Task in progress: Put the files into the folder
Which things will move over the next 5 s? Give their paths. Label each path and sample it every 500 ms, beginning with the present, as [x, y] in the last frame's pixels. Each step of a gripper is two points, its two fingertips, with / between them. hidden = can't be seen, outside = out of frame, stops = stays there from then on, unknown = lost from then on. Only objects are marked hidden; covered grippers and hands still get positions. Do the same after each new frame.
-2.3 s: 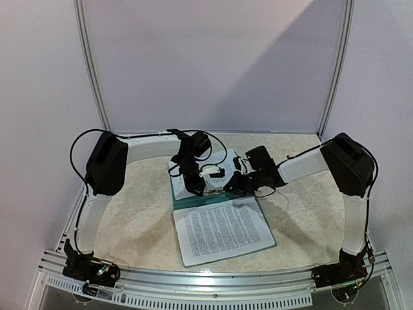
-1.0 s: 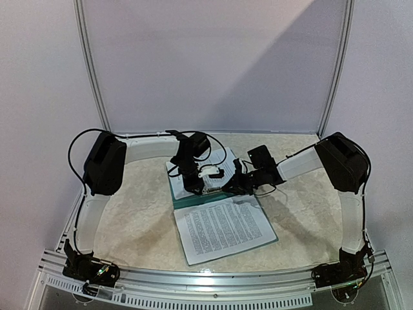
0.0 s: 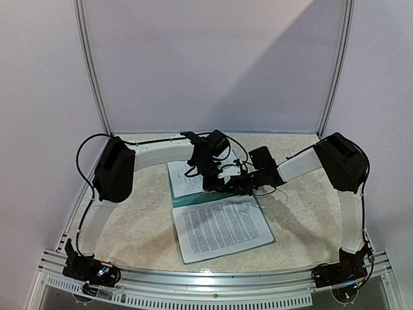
robot's left gripper: [221, 188]/[221, 191] [219, 188]/[220, 191] [212, 187]/[213, 189] [216, 187]/[217, 189] [217, 190]/[217, 191] stops

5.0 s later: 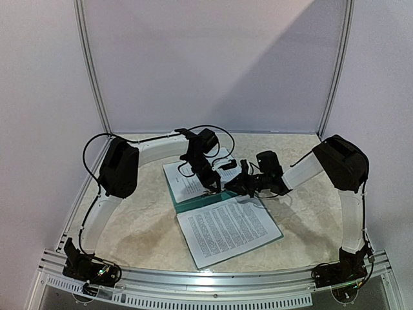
robot's left gripper: [218, 192]/[218, 192] [218, 192]/[220, 194] [215, 183]/[218, 190] [192, 191]/[195, 197] [191, 191]/[194, 197] [197, 189]/[200, 195] stops

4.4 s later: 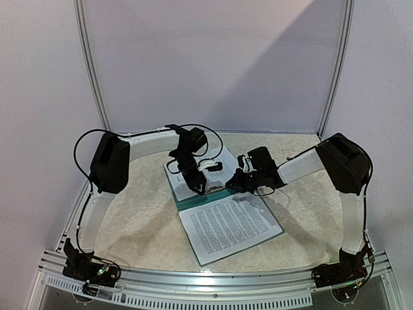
teal folder with printed papers: [219, 205] [219, 206] [218, 207] [218, 207] [217, 207] [217, 207] [214, 207] [209, 207] [207, 206] [207, 204] [207, 203]
robot's left gripper: [198, 188]/[201, 194] [198, 187]/[202, 193] [198, 187]/[202, 193] [199, 186]/[202, 192] [194, 155]/[195, 163] [114, 173]/[122, 183] [108, 188]/[116, 201] [107, 190]/[116, 204] [108, 190]/[116, 203] [113, 176]/[122, 186] [127, 189]/[134, 203]
robot's right gripper: [227, 188]/[227, 188] [228, 190]/[228, 190] [226, 193]/[229, 194] [229, 192]/[232, 193] [220, 151]/[229, 150] [197, 200]/[202, 186] [203, 192]/[205, 183] [212, 195]/[214, 188] [210, 192]/[211, 188] [216, 187]/[216, 187] [215, 180]/[217, 178]

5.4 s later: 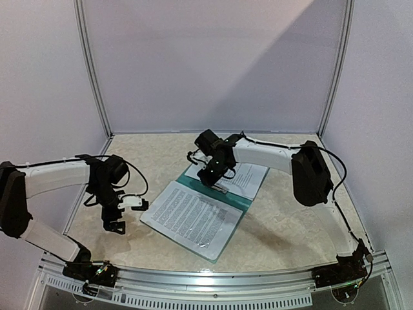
teal folder with printed papers: [207, 203] [213, 205] [235, 217] [237, 222] [237, 222] [237, 222] [236, 222] [235, 222] [235, 220] [236, 219] [234, 215]
robot's left gripper: [123, 212]/[124, 234] [140, 198]/[140, 222] [161, 171]/[165, 193] [152, 172]/[159, 193] [136, 156]/[147, 170] [127, 142]/[139, 147] [126, 166]/[142, 173] [125, 167]/[141, 176] [124, 169]/[141, 177] [127, 170]/[145, 178] [143, 193]/[159, 195]
robot's right gripper: [205, 182]/[208, 179] [216, 187]/[218, 185] [232, 207]/[238, 205] [234, 200]/[242, 198] [237, 209]/[243, 207] [239, 215]/[244, 213] [240, 215]/[243, 214] [236, 208]/[242, 205] [236, 206]/[238, 205] [236, 204]/[238, 203] [238, 199]/[240, 198]

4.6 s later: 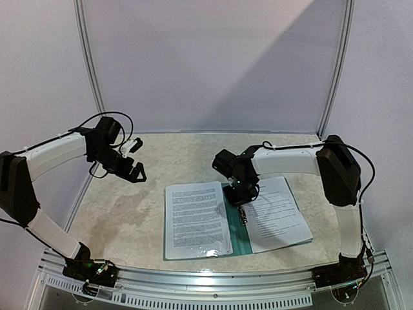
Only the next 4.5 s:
teal folder with printed papers: [236, 219] [234, 214] [234, 211] [234, 211] [233, 206] [235, 199] [246, 199] [255, 199] [258, 202] [259, 207]
robot's left gripper: [128, 173]/[146, 180] [146, 200]/[162, 201] [158, 204]/[173, 201] [175, 205]/[186, 200] [183, 189]/[193, 185] [189, 168]/[200, 166] [204, 165]/[217, 167] [246, 164]/[263, 173] [312, 151]/[324, 191] [216, 165]/[226, 194]
robot's right gripper: [237, 203]/[240, 203] [238, 197]/[240, 196] [239, 193]/[242, 192] [240, 194]/[242, 193] [232, 197]/[235, 196] [221, 191]/[230, 191] [258, 170]/[270, 173] [299, 175]/[315, 180] [328, 151]/[347, 158] [313, 160]/[333, 166]

